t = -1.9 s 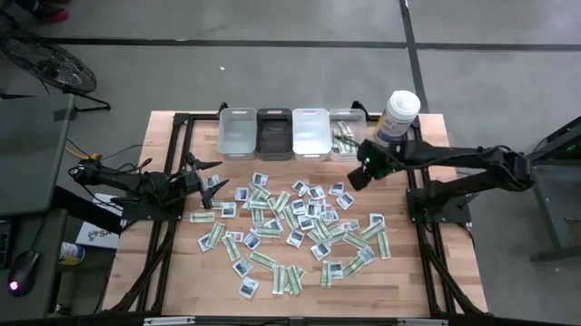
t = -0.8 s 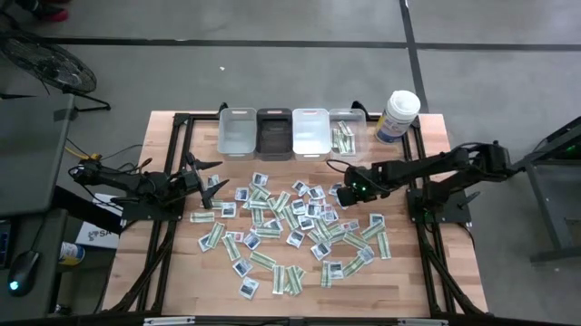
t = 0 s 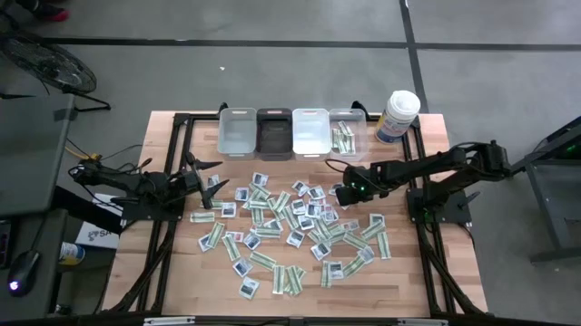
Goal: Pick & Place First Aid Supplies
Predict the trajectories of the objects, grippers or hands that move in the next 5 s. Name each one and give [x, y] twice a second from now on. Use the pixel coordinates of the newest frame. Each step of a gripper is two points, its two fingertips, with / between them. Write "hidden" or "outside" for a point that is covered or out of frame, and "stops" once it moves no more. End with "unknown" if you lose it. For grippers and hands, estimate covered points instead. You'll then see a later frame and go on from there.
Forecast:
white and blue wipe packet: [345, 200] [345, 200] [337, 191] [329, 179] [321, 155] [314, 143] [316, 146] stops
robot's right gripper: [347, 202]/[351, 201] [349, 201]/[350, 201] [347, 198]/[347, 198] [337, 176]/[337, 176] [326, 153]/[326, 153] [316, 140]/[316, 140] [314, 142]/[317, 142] [320, 160]/[325, 158] [338, 182]/[343, 180] stops

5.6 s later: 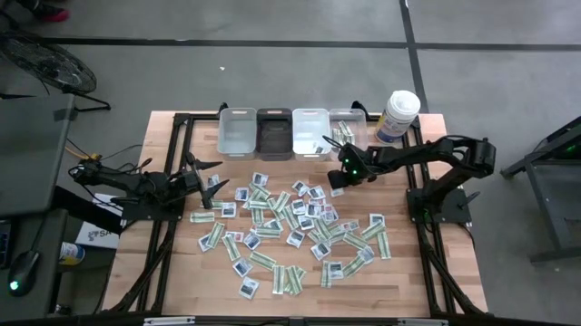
white and blue wipe packet: [337, 189] [335, 188] [332, 188] [330, 187] [319, 177] [318, 148] [316, 132] [316, 132] [314, 140] stops
robot's right gripper: [336, 186]/[339, 185] [339, 185]/[339, 185] [336, 182]/[336, 182] [334, 181]/[334, 181] [324, 173]/[324, 173] [322, 140]/[322, 140] [322, 125]/[322, 125] [320, 128]/[320, 128] [317, 134]/[322, 133] [322, 170]/[327, 166] [311, 194]/[309, 186]

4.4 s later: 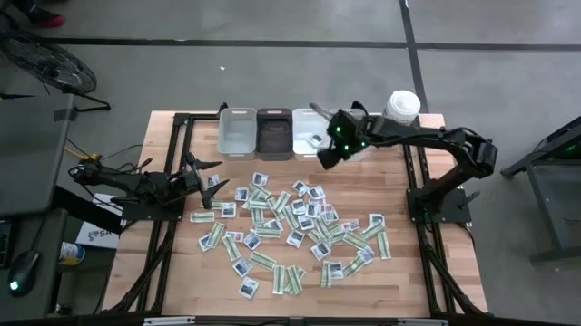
white and blue wipe packet: [300, 187] [300, 187] [300, 187] [300, 187] [301, 187] [301, 186] [301, 181] [304, 171] [309, 155] [312, 143] hidden
robot's right gripper: [323, 162]/[328, 160] [315, 191]/[314, 183] [306, 198]/[303, 191] [304, 195]/[300, 189] [303, 195]/[300, 189] [304, 194]/[304, 194] [303, 188]/[303, 188] [304, 179]/[304, 179] [308, 159]/[308, 158] [307, 143]/[307, 143] [303, 145]/[303, 145]

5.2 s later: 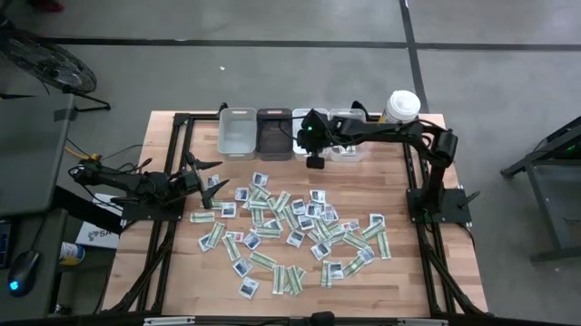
robot's right gripper: [305, 144]/[305, 143] [304, 153]/[306, 146] [313, 180]/[317, 174] [312, 196]/[317, 191] [311, 199]/[316, 194] [309, 201]/[314, 196] [309, 200]/[310, 199] [304, 190]/[304, 190] [307, 160]/[307, 160] [314, 146]/[314, 146] [314, 142]/[313, 139]

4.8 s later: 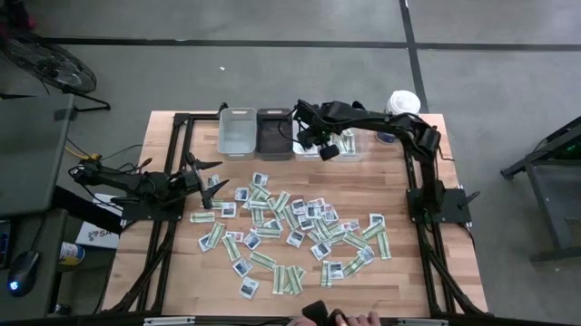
robot's right gripper: [316, 139]/[315, 138] [313, 145]/[312, 138] [311, 149]/[312, 140] [311, 153]/[313, 144] [314, 158]/[317, 150] [314, 160]/[316, 151] [312, 167]/[315, 159] [335, 185]/[340, 179] [367, 212]/[375, 210] [381, 223]/[388, 220] [378, 225]/[385, 222]

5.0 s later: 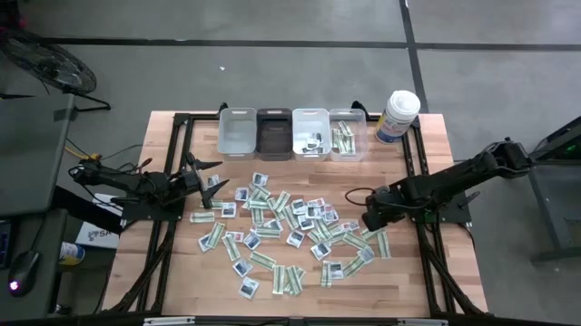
robot's right gripper: [378, 225]/[385, 222] [379, 223]/[386, 220] [379, 225]/[386, 222] [377, 226]/[383, 223] [378, 225]/[382, 224] [379, 224]/[380, 224] [379, 225]/[379, 225] [374, 215]/[374, 215] stops

